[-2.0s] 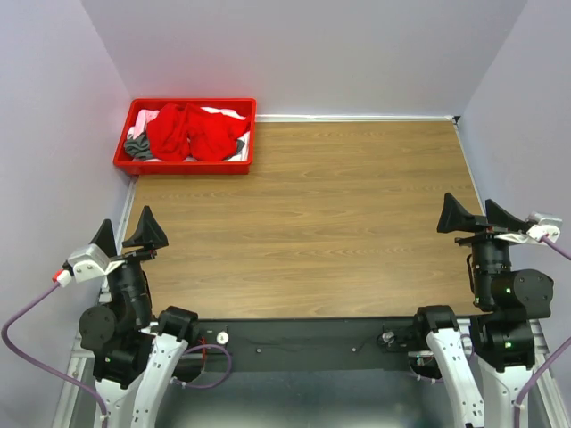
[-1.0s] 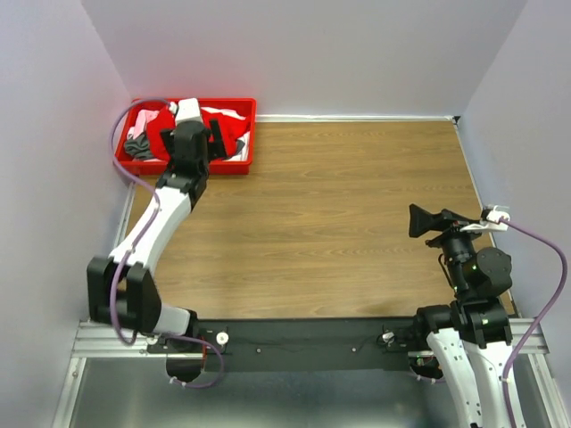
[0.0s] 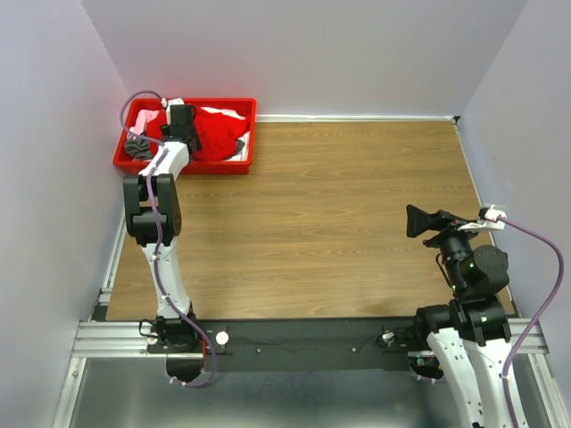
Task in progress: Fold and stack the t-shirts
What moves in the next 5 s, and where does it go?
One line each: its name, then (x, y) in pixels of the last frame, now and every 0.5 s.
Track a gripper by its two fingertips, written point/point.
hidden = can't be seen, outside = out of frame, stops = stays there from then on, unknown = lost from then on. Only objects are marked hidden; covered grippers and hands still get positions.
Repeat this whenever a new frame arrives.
red t-shirt: (194, 133) (196, 131) (194, 115) (289, 147) (320, 216) (315, 236) (313, 207) (322, 192) (345, 201) (355, 204) (355, 204)
robot's left gripper: (175, 150)/(188, 146) (176, 146)/(176, 146) (184, 69)/(184, 69) (296, 40)/(296, 40) (279, 80)/(279, 80) (243, 97)/(243, 97) (286, 44)/(286, 44) (414, 132)/(428, 148) (304, 163)/(321, 169) (295, 244)/(310, 249) (289, 247)/(303, 251)
robot's right gripper: (411, 204)/(438, 209) (411, 204)/(438, 209) (411, 204)/(438, 209) (419, 198)/(447, 202) (413, 194)/(443, 198) (400, 195)/(429, 196) (403, 195)/(431, 196) (407, 194)/(436, 197) (387, 195)/(412, 203) (383, 199)/(408, 208) (380, 205)/(405, 213)

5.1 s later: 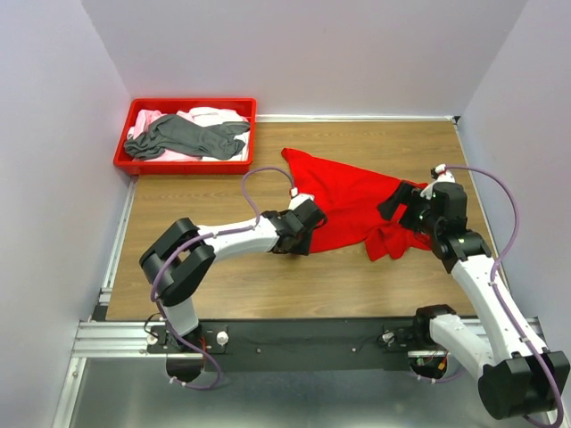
red t-shirt: (355, 204) (355, 204) (355, 204) (353, 205) (350, 205) (350, 205) (350, 205) (350, 204) (348, 198) (349, 165) (334, 140)
robot's left gripper: (288, 245)/(302, 248) (287, 245)/(299, 247) (295, 249)/(296, 249) (274, 235)/(274, 235) (277, 223)/(277, 223) (282, 216)/(282, 216) (283, 214)/(283, 214) (281, 211)/(281, 211) (265, 192)/(265, 192) (232, 82)/(232, 82) (99, 74)/(99, 74)
robot's right gripper: (380, 206)/(404, 214) (380, 208)/(404, 217) (380, 208)/(405, 215) (374, 217)/(398, 226) (372, 242)/(389, 254) (362, 256)/(373, 267) (368, 253)/(377, 264) (371, 255)/(374, 259) (382, 230)/(382, 230) (461, 97)/(461, 97) outside

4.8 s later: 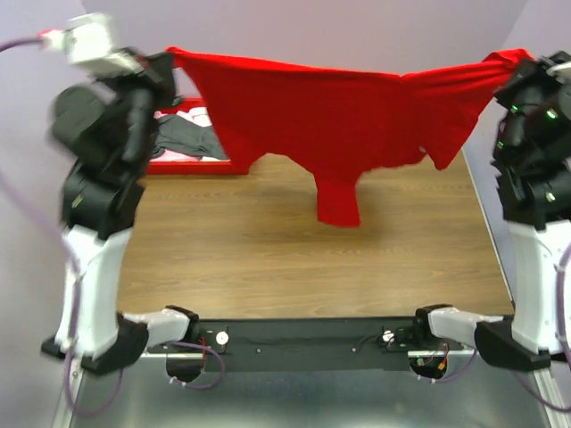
red t-shirt: (340, 118) (326, 175) (342, 225) (332, 245) (328, 253) (328, 257) (327, 262) stops
robot's left gripper: (165, 51)/(165, 51) (101, 95)/(101, 95) (196, 120)/(196, 120) (235, 170)/(235, 170) (236, 167)/(236, 167) (231, 160)/(231, 160) (230, 174)/(230, 174) (227, 181)/(227, 181) (225, 190)/(225, 190) (225, 199)/(225, 199) (226, 199)/(226, 199)
robot's right gripper: (528, 58)/(528, 58) outside (487, 61)/(487, 61) (403, 157)/(403, 157) (400, 147)/(400, 147) (408, 162)/(408, 162) (409, 197)/(409, 197) (403, 220)/(403, 220) (401, 235)/(401, 235) (401, 240)/(401, 240) (409, 234)/(409, 234)

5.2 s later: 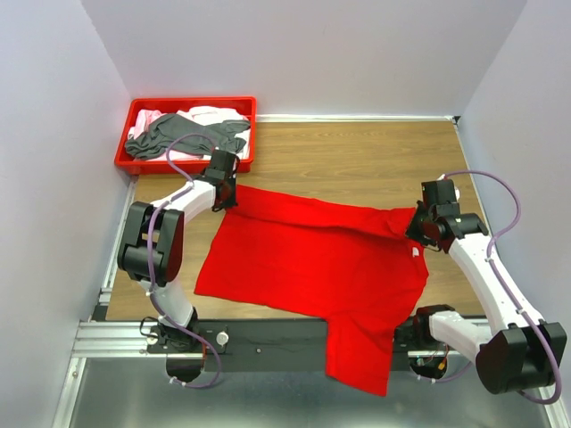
red t-shirt: (326, 267) (326, 267) (326, 267) (326, 267) (326, 267) (327, 261) (329, 250) stops
robot's left gripper: (227, 204)/(227, 204) (228, 195)/(228, 195) (227, 212)/(231, 211) (211, 196)/(233, 194) (234, 199)/(250, 198) (233, 202)/(245, 200) (227, 204)/(238, 201) stops
robot's right gripper: (410, 235)/(410, 235) (414, 225)/(414, 225) (414, 234)/(414, 234) (403, 227)/(425, 239) (425, 215)/(431, 222) (418, 212)/(419, 213) (418, 188)/(421, 192) (400, 175)/(404, 178) (400, 172)/(405, 174) (407, 179)/(407, 179) (418, 174)/(420, 175)

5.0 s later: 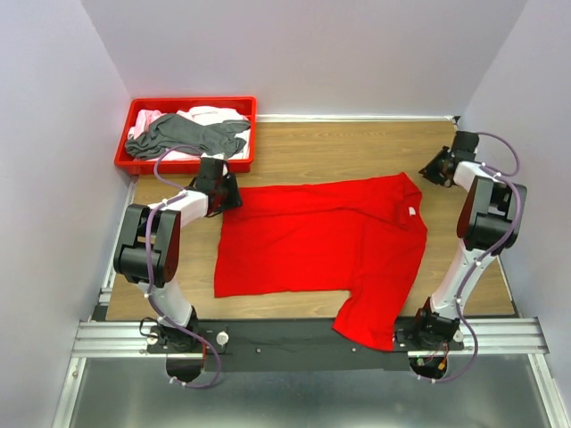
robot's left gripper: (228, 204)/(240, 202) (228, 204)/(241, 201) (218, 196)/(239, 192) (200, 193)/(223, 189) stops
robot's right gripper: (419, 172)/(422, 175) (406, 173)/(414, 179) (381, 185)/(392, 189) (381, 192)/(389, 194) (385, 203)/(385, 203) (376, 230)/(376, 230) (371, 239)/(374, 240) (368, 230)/(380, 235) (344, 236)/(356, 239) (379, 220)/(391, 225) (392, 229)/(401, 238)

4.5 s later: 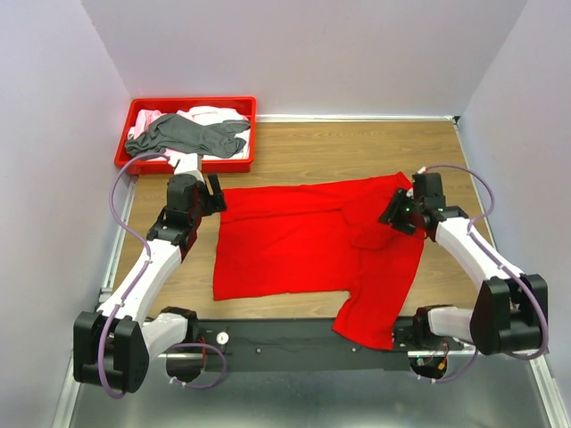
robot's left gripper: (198, 196)/(221, 193) (199, 196)/(222, 193) (200, 196)/(223, 193) (201, 197)/(224, 195) (202, 198)/(224, 195) (202, 198)/(225, 195) (202, 198)/(225, 195) (202, 198)/(225, 196) (202, 197)/(224, 195) (206, 200)/(228, 197) (230, 195)/(247, 195)
robot's right gripper: (379, 220)/(391, 225) (392, 229)/(401, 238) (385, 216)/(393, 225) (362, 209)/(372, 217) (379, 195)/(389, 201) (386, 223)/(391, 226) (384, 224)/(385, 225) (390, 225)/(390, 225) (412, 246)/(412, 246) (412, 211)/(422, 217) (413, 185)/(419, 189)

